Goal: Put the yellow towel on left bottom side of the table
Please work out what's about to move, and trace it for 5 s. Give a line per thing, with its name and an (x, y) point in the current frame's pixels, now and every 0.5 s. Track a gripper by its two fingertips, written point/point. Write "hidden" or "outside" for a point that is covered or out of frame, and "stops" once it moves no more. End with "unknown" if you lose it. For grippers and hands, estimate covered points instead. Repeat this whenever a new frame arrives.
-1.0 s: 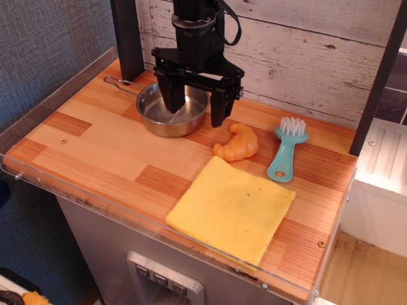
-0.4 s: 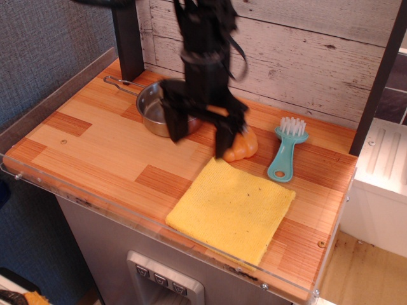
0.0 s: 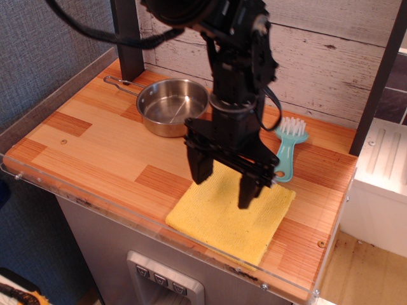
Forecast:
yellow towel: (231, 212) (231, 212) (231, 212) (230, 211) (193, 186) (130, 163) (76, 151) stops
black robot gripper: (199, 182)/(244, 207) (209, 193)/(253, 217) (208, 198)/(250, 221) (208, 198)/(248, 219) (171, 174)/(206, 194) (111, 158)/(145, 173) (56, 149)/(88, 164) (58, 146)/(87, 160) (59, 142)/(86, 156) (60, 133)/(89, 146) (58, 100)/(92, 112)

